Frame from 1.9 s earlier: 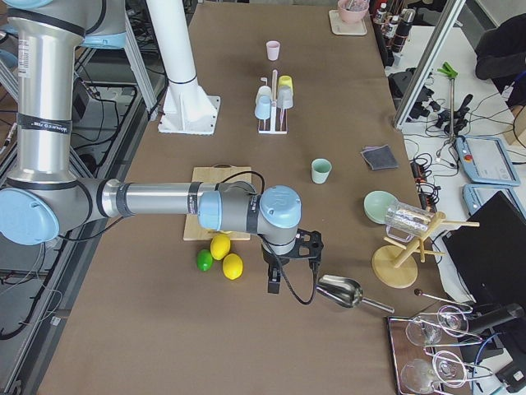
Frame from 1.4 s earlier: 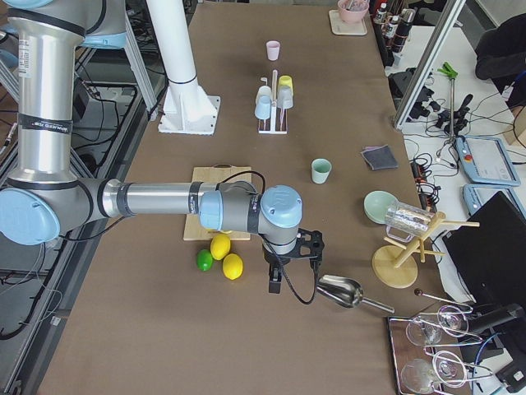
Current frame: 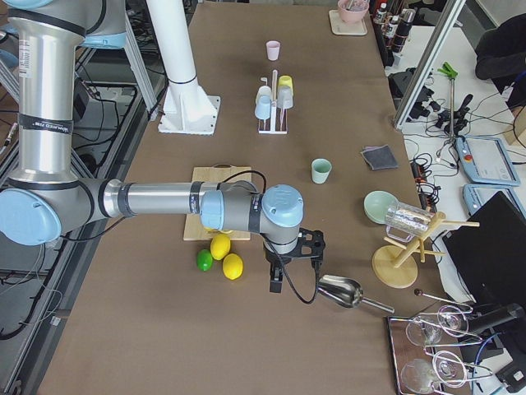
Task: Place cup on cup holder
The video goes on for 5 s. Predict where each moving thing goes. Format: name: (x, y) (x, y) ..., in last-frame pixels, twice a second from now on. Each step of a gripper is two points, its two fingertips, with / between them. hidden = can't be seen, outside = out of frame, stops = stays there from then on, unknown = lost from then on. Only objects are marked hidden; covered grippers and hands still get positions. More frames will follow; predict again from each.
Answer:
robot's left gripper: outside outside outside outside outside outside outside outside (296, 7)/(294, 14) (301, 19)/(299, 27) (303, 33)/(300, 42)
robot's right gripper: (280, 256)/(277, 286) (280, 257)/(277, 287) (286, 253)/(284, 283) (302, 223)/(306, 250) (317, 186)/(325, 209) (327, 172)/(334, 193) (344, 156)/(350, 176) (348, 147)/(354, 165) (350, 146)/(355, 163) (343, 156)/(349, 172) (338, 161)/(343, 178)

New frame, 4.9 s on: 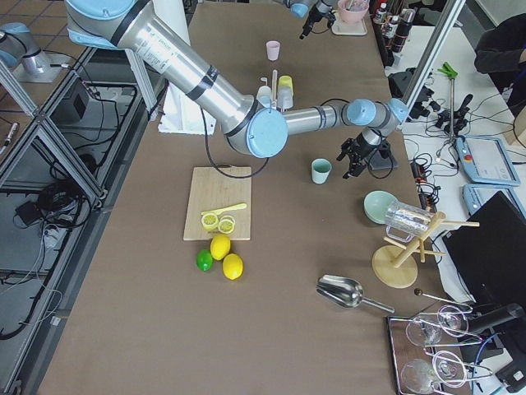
mint green cup: (321, 170) (321, 170) (321, 170) (321, 170) (320, 171) (320, 171) (320, 171) (320, 171) (320, 171) (325, 166) (330, 161)
robot's left gripper: (303, 31)/(300, 40) (299, 36)/(294, 45) (296, 35)/(291, 44) (294, 35)/(288, 45) (293, 38)/(285, 47) (288, 42)/(280, 50) (284, 45)/(275, 53) (282, 46)/(272, 54) (279, 47)/(269, 54) (278, 46)/(267, 53) (276, 45)/(265, 52)
robot's right gripper: (338, 161)/(344, 177) (335, 162)/(340, 177) (327, 167)/(332, 182) (324, 168)/(329, 183) (320, 166)/(324, 182) (317, 166)/(321, 181) (315, 168)/(320, 183) (314, 168)/(320, 184) (315, 167)/(320, 182) (315, 170)/(320, 181) (326, 160)/(330, 171)

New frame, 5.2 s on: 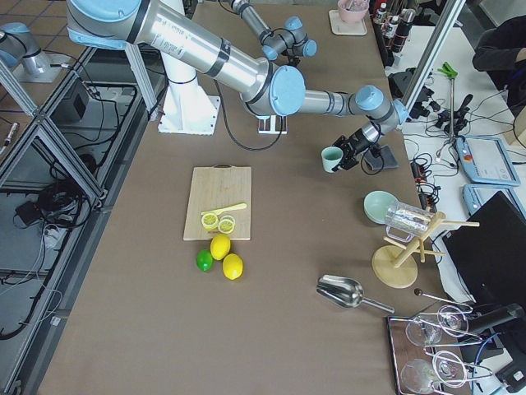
mint green cup: (332, 159) (343, 147) (349, 138) (356, 129) (361, 121) (362, 115) (357, 108) (338, 98) (319, 89) (309, 84) (306, 84)
pink cup: hidden hidden hidden hidden (300, 46) (295, 47) (288, 48) (279, 52) (270, 55) (266, 59) (266, 64)
robot's left gripper: (275, 45)/(265, 51) (276, 43)/(268, 48) (287, 36)/(280, 42) (296, 43)/(290, 48) (303, 44)/(296, 49) (300, 48)/(293, 52) (291, 47)/(284, 50) (283, 46)/(277, 50) (271, 53)/(265, 57) (268, 61)/(262, 65) (267, 65)/(261, 70)
robot's right gripper: (330, 156)/(335, 167) (341, 146)/(347, 158) (346, 130)/(352, 142) (357, 123)/(364, 135) (367, 118)/(373, 131) (368, 113)/(375, 126) (360, 97)/(369, 111) (337, 79)/(347, 91) (314, 74)/(325, 85) (307, 75)/(318, 86) (301, 75)/(312, 85)

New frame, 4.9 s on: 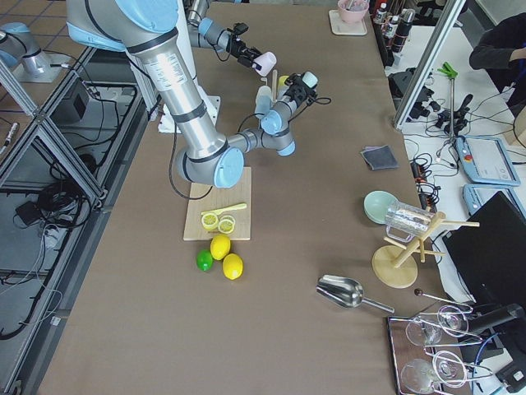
mint green cup: (307, 83) (303, 86) (300, 89) (297, 91) (296, 91) (295, 91) (294, 90) (293, 90) (290, 93) (288, 99) (287, 104)
pink cup: (265, 63) (267, 65) (268, 67) (268, 70) (266, 75) (264, 80) (262, 84) stops
robot's left gripper: (267, 65)/(261, 70) (267, 66)/(262, 72) (270, 66)/(265, 71) (270, 68)/(265, 74) (270, 70)/(265, 76) (270, 70)/(264, 76) (269, 69)/(263, 77) (284, 57)/(278, 64) (303, 48)/(298, 56) (315, 38)/(311, 45) (316, 19)/(317, 26)
robot's right gripper: (303, 74)/(314, 85) (296, 76)/(307, 85) (295, 81)/(306, 90) (295, 82)/(306, 91) (295, 82)/(306, 92) (293, 82)/(305, 91) (292, 81)/(304, 90) (290, 80)/(301, 89) (288, 81)/(300, 90) (288, 82)/(300, 91) (288, 80)/(303, 93)

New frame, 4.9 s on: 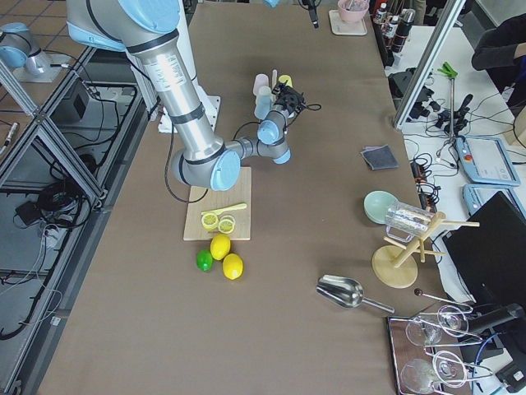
robot's left gripper: (317, 23)/(316, 30) (311, 5)/(316, 12) outside outside outside outside outside stops
robot's right gripper: (288, 81)/(302, 92) (296, 79)/(312, 91) (333, 94)/(348, 109) (367, 118)/(378, 137) (359, 107)/(364, 128) (319, 110)/(320, 132) (297, 174)/(302, 197) (286, 253)/(294, 281) (290, 258)/(291, 289) (293, 253)/(291, 283) (286, 257)/(284, 288)

